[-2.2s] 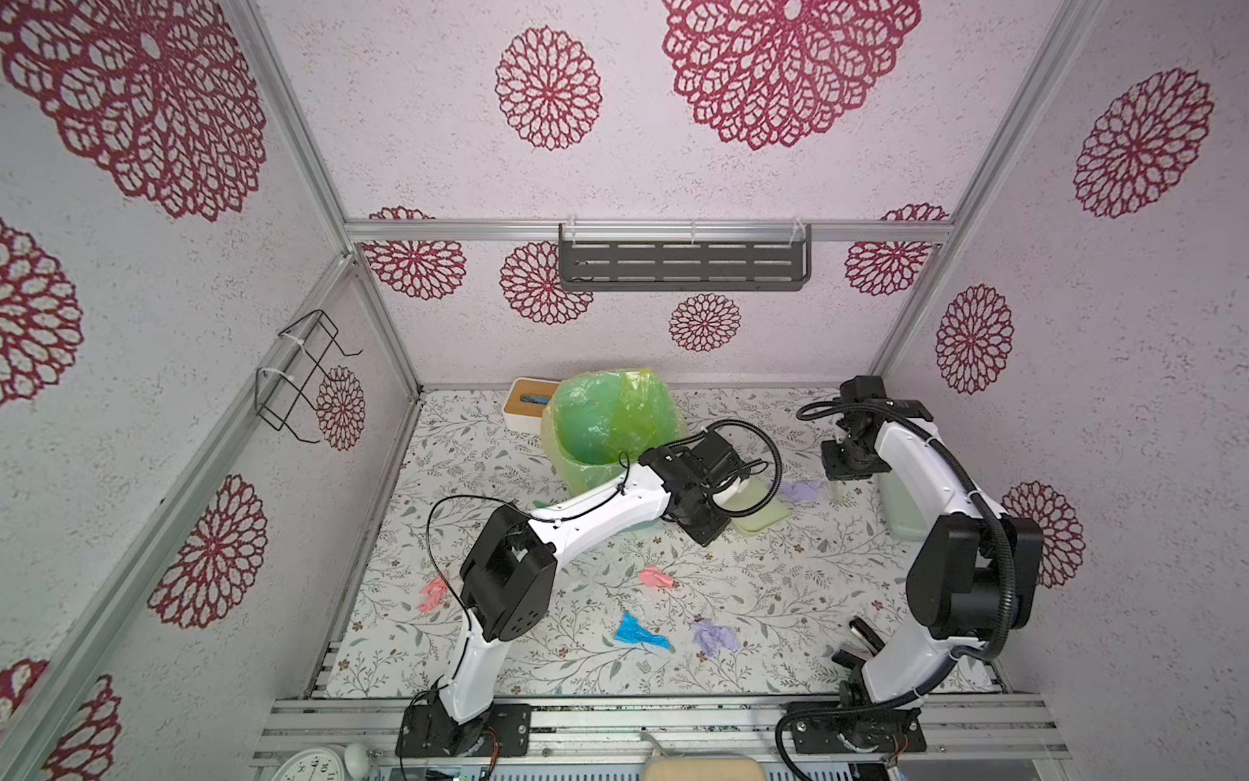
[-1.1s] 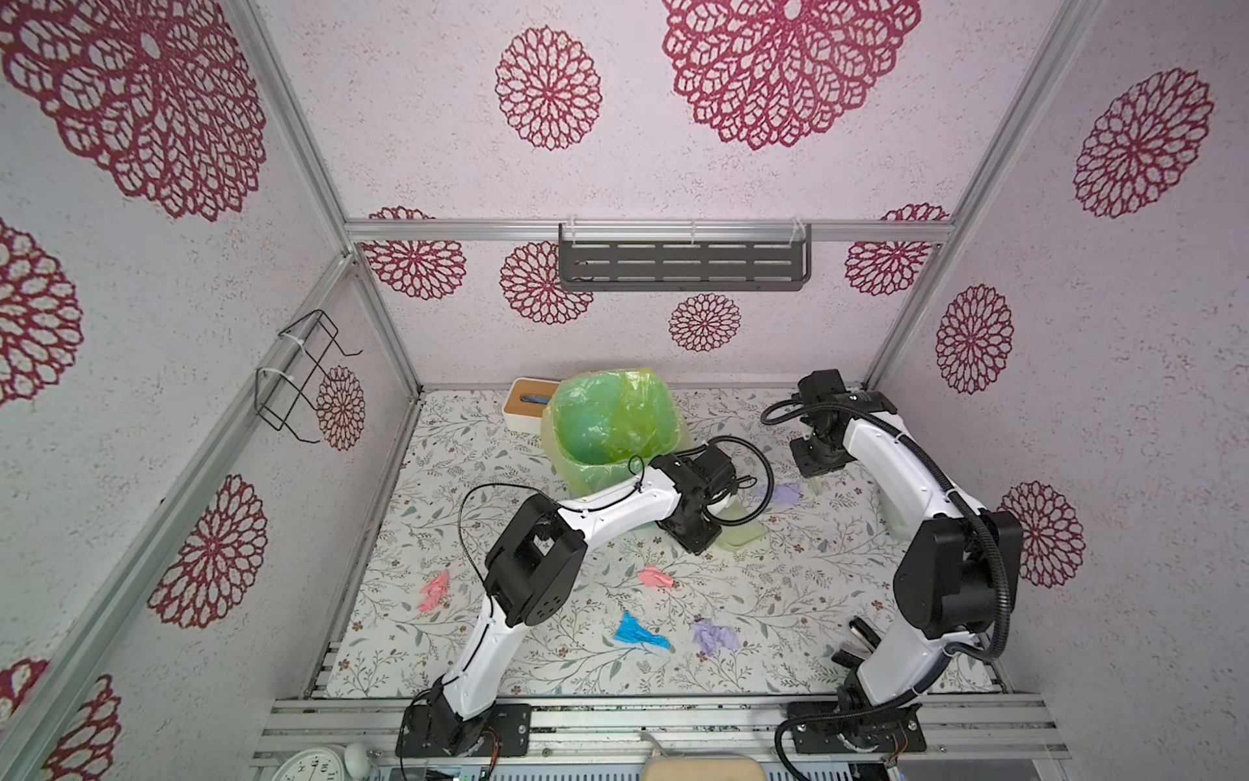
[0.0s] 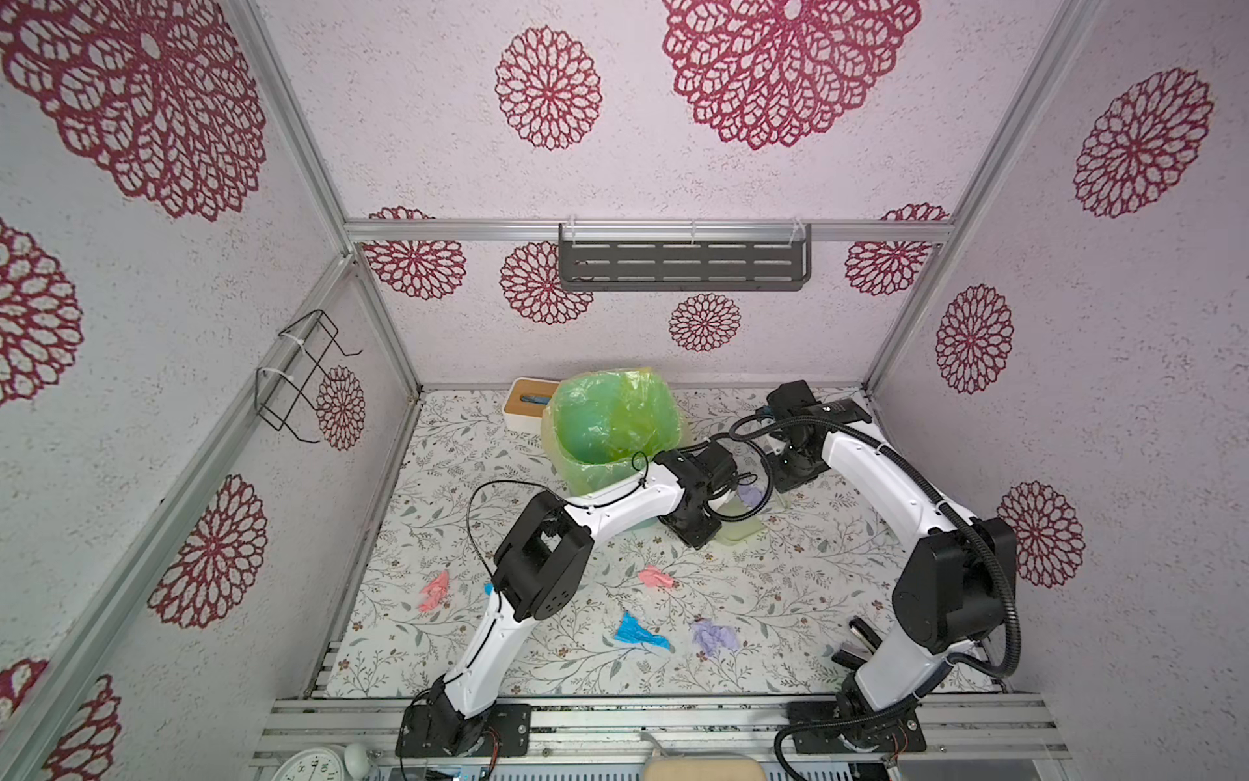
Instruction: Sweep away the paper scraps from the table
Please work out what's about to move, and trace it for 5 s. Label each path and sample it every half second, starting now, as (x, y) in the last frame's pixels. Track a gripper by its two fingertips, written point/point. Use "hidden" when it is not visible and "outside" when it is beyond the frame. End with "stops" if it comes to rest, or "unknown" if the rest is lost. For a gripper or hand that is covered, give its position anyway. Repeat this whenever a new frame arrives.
pale green dustpan: (732, 514) (730, 519) (728, 516) (728, 517) (729, 514) (735, 507) (746, 495) (739, 467) (673, 434) (596, 415) (591, 414)
pale green hand brush: (775, 488) (769, 482) (764, 486) (753, 495) (764, 491) (790, 478) (809, 471) (807, 472) stops
purple paper scrap: (751, 498) (746, 500) (744, 498) (732, 506) (731, 505) (736, 500) (745, 491) (741, 464) (674, 435) (597, 419) (587, 424)
robot's left gripper: (691, 535)/(698, 541) (687, 540)/(694, 547) (684, 538)/(691, 544) (681, 540)/(688, 546) (683, 540)/(690, 546) (687, 530)/(694, 537) (705, 516)/(712, 524) (697, 492)/(706, 501) (623, 460)/(633, 467) (549, 449)/(561, 454) (534, 438)/(543, 445)
robot's right gripper: (787, 479)/(791, 477) (787, 468)/(792, 466) (779, 470)/(783, 468) (754, 492)/(758, 489) (756, 499)/(760, 496) (799, 476)/(804, 474) (824, 474)/(829, 473) stops

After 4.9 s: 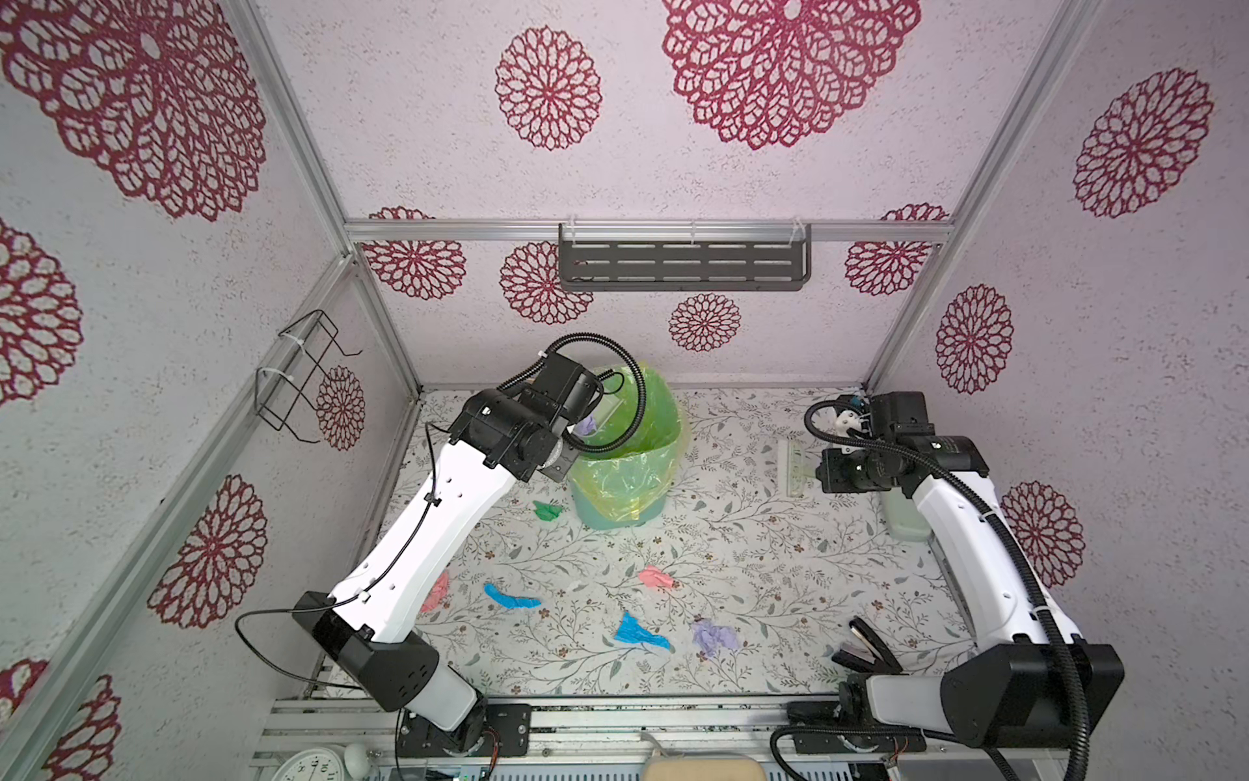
pale green dustpan: (593, 418) (585, 402) (580, 394) (589, 398) (589, 374) (615, 374) (649, 411) (663, 447) (671, 486) (693, 543) (698, 580)
pale green hand brush: (800, 469) (795, 462) (790, 461) (788, 463) (782, 471) (735, 519) (703, 591) (708, 631) (753, 596) (784, 547) (781, 549)
purple paper scrap: (716, 637) (716, 637) (716, 637) (716, 637) (716, 637) (716, 637) (716, 637) (720, 637) (742, 601) (747, 592) (747, 592)
robot's left gripper: (538, 439)/(548, 446) (533, 430)/(541, 439) (539, 432)/(544, 441) (547, 429)/(550, 439) (547, 413)/(552, 423) (571, 410)/(580, 419) (604, 459)/(613, 467) (615, 488)/(625, 496) (624, 524)/(634, 532) (648, 574)/(656, 583) (649, 615)/(656, 624)
robot's right gripper: (820, 474)/(824, 474) (816, 466)/(821, 466) (811, 466)/(816, 466) (810, 466)/(814, 466) (805, 470)/(809, 470) (772, 510)/(776, 509) (734, 585)/(738, 583) (739, 621)/(743, 619) (768, 588)/(773, 585) (799, 543)/(804, 542) (793, 550)/(799, 549)

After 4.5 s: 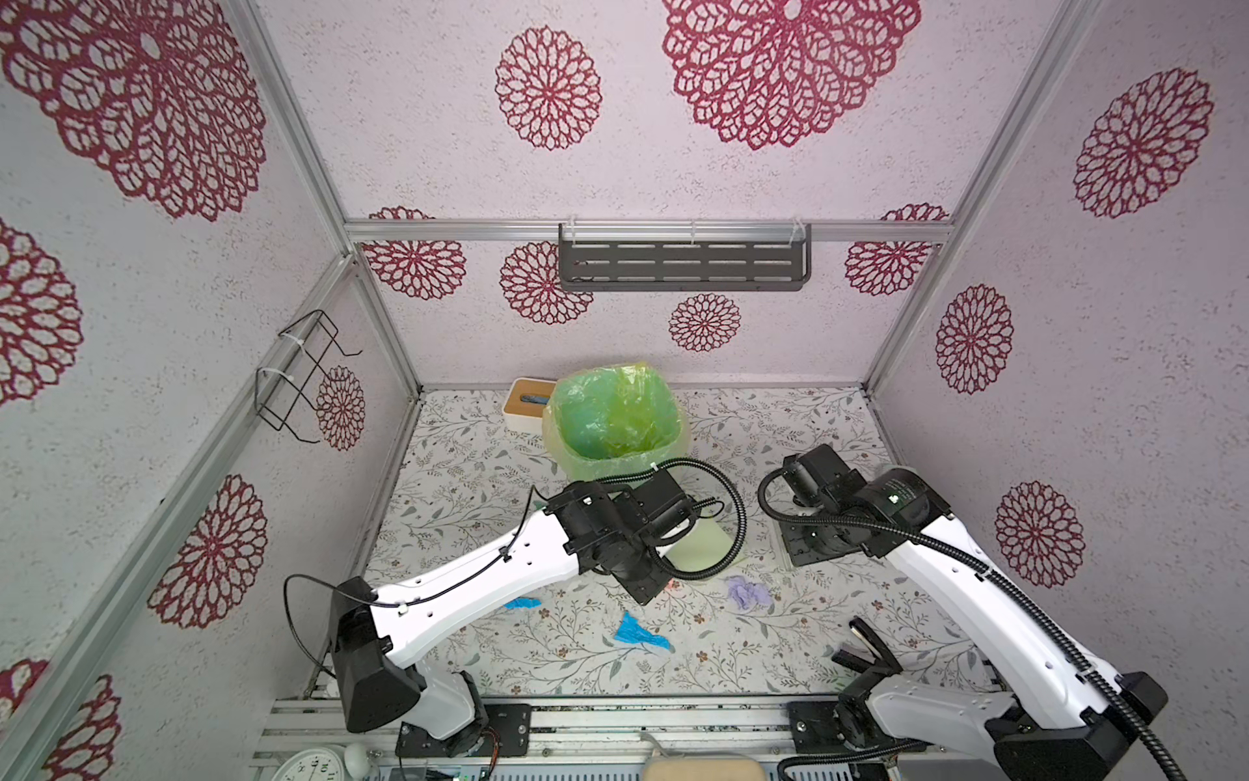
pale green dustpan: (693, 543) (698, 580) (703, 606) (703, 603) (703, 602) (703, 598) (703, 594) (703, 590) (703, 588) stops
pale green hand brush: (784, 547) (781, 549) (779, 552) (781, 560) (783, 567) (774, 569) (763, 572) (751, 574) (769, 558) (751, 549) (779, 539)
purple paper scrap: (747, 592) (747, 592) (748, 592) (749, 594) (749, 594) (742, 591) (729, 584) (716, 578) stops
robot's left gripper: (648, 574)/(657, 583) (649, 615)/(656, 624) (648, 618)/(654, 627) (653, 610)/(659, 620) (654, 607)/(660, 617) (656, 601)/(661, 610) stops
robot's right gripper: (799, 543)/(805, 542) (793, 550)/(799, 549) (789, 556)/(794, 555) (795, 564)/(801, 563) (798, 569)/(803, 568) (793, 572)/(799, 571) (782, 575)/(787, 574) (759, 576)/(764, 575) (777, 561)/(783, 560) (755, 553)/(760, 552) (776, 548)/(781, 548)

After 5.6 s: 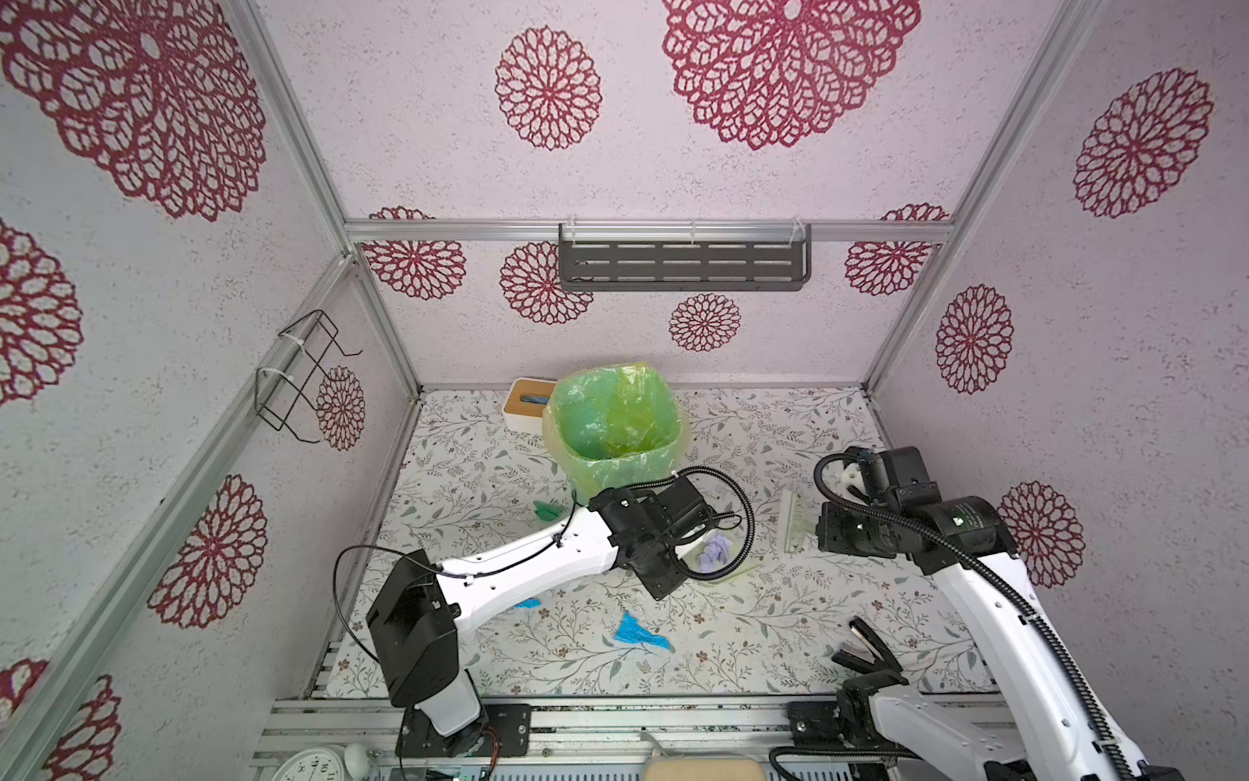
pale green dustpan: (712, 558) (713, 508) (653, 450) (577, 408) (569, 401) (581, 404) (586, 402) (584, 395) (583, 382) (591, 382) (613, 418)
pale green hand brush: (800, 523) (793, 523) (790, 520) (786, 521) (782, 521) (778, 518) (774, 517) (769, 517) (751, 528) (698, 551) (663, 564)
purple paper scrap: (712, 555) (714, 506) (656, 451) (580, 410) (570, 403) hidden hidden hidden hidden hidden hidden
robot's left gripper: (664, 572)/(671, 581) (665, 534)/(674, 543) (612, 484)/(623, 491) (522, 451)/(534, 454) (521, 434)/(532, 439) (537, 431)/(546, 439) (548, 427)/(553, 437) (551, 419)/(554, 430) (548, 415)/(553, 425) (541, 427)/(552, 435) (567, 473)/(578, 480)
robot's right gripper: (819, 531)/(824, 531) (815, 528)/(820, 529) (815, 529)/(820, 530) (815, 529)/(819, 530) (810, 528)/(815, 529) (807, 523)/(811, 524) (803, 523)/(807, 524) (799, 523)/(804, 524) (793, 529)/(798, 530) (730, 560)/(734, 560) (672, 573)/(676, 572)

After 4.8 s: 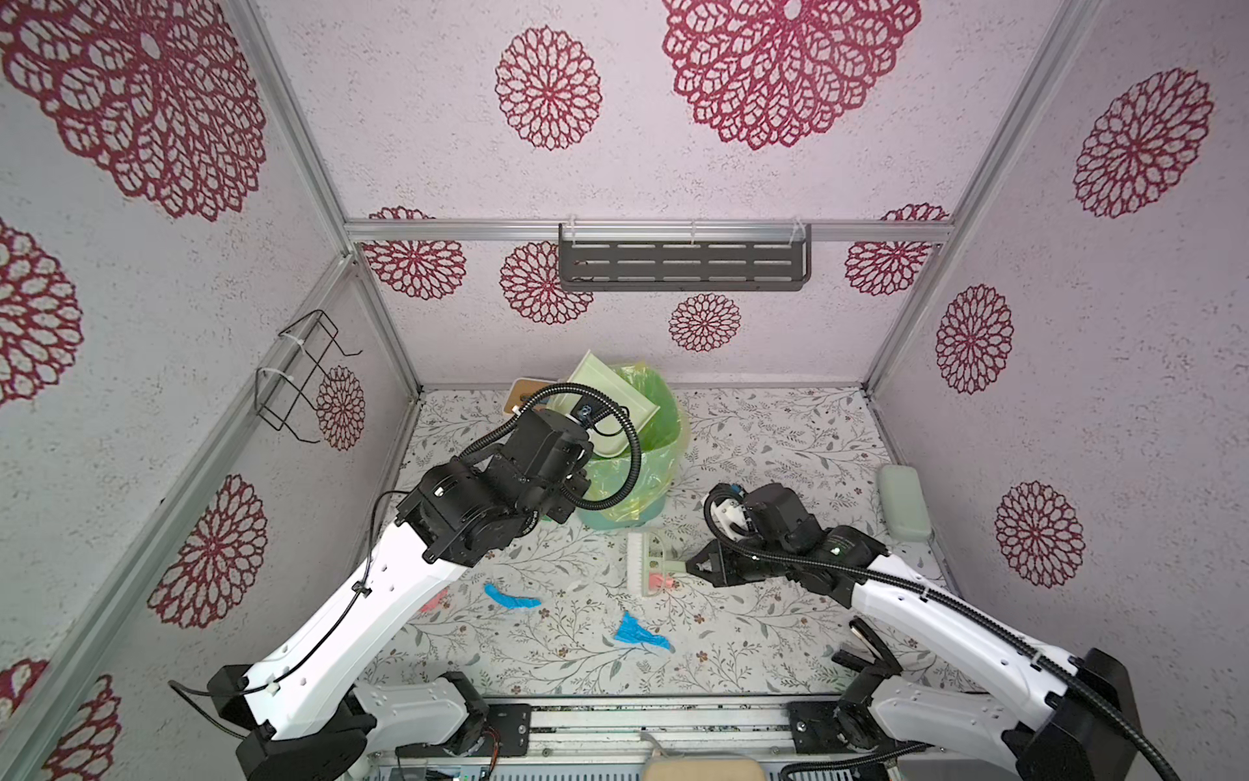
pale green dustpan: (605, 402) (626, 442) (648, 492) (667, 554) (685, 584) stops
pale green hand brush: (656, 564) (673, 563) (706, 562) (747, 551) (769, 542) (766, 543) (756, 550) (747, 556) stops
pink paper scrap: (658, 578) (671, 579) (701, 581) (735, 585) (732, 582) (731, 582) (730, 583) (717, 588) (711, 592) (705, 590) (695, 588)
robot's left gripper: (558, 458)/(568, 466) (571, 487)/(582, 494) (597, 535)/(607, 543) (614, 581)/(623, 589) (623, 601)/(630, 610) (641, 594)/(647, 604) stops
robot's right gripper: (688, 568)/(691, 568) (675, 571)/(679, 571) (734, 567)/(738, 568) (771, 549)/(776, 549) (789, 547)/(794, 547) (784, 547)/(789, 546) (777, 553)/(782, 552) (757, 557)/(762, 556) (752, 559)/(757, 558) (761, 574)/(766, 573) (748, 563)/(753, 563)

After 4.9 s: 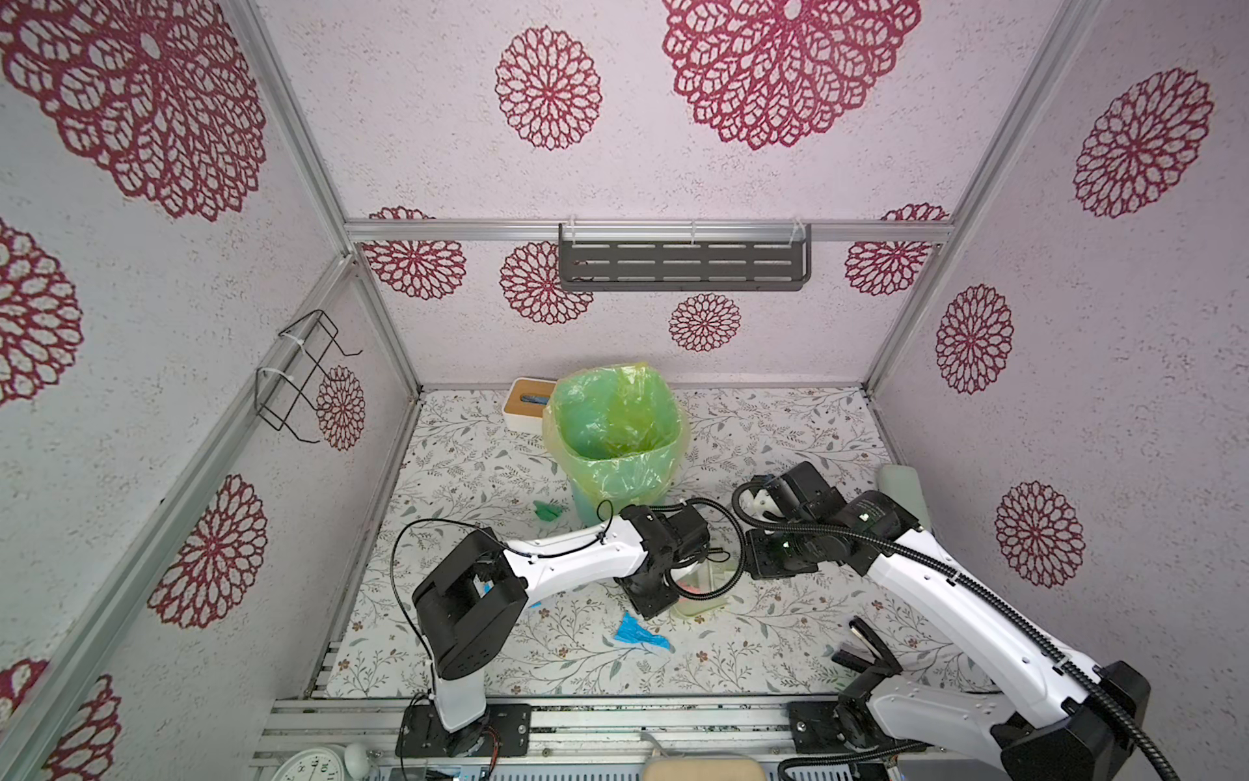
pale green dustpan: (693, 586) (691, 578) (703, 550) (670, 501) (606, 440) (577, 412) (582, 411) (583, 399) (580, 391) (582, 375) (593, 379)
pale green hand brush: (742, 562) (775, 539) (773, 540) (770, 537) (766, 534) (765, 534) (764, 538) (762, 538) stops
pink paper scrap: (697, 590) (689, 582) (701, 554) (668, 507) (603, 453) (577, 424) (580, 419) hidden hidden hidden hidden
robot's left gripper: (644, 599)/(649, 608) (644, 594)/(650, 603) (657, 568)/(664, 578) (629, 533)/(638, 542) (554, 475)/(565, 482) (532, 449)/(543, 455) (529, 430)/(539, 438) (540, 417)/(546, 426) (542, 410)/(544, 420) (540, 398)/(543, 409) (541, 431)/(550, 441)
robot's right gripper: (742, 565)/(747, 565) (795, 544)/(800, 545) (797, 547)/(802, 547) (793, 542)/(798, 543) (792, 538)/(797, 539) stops

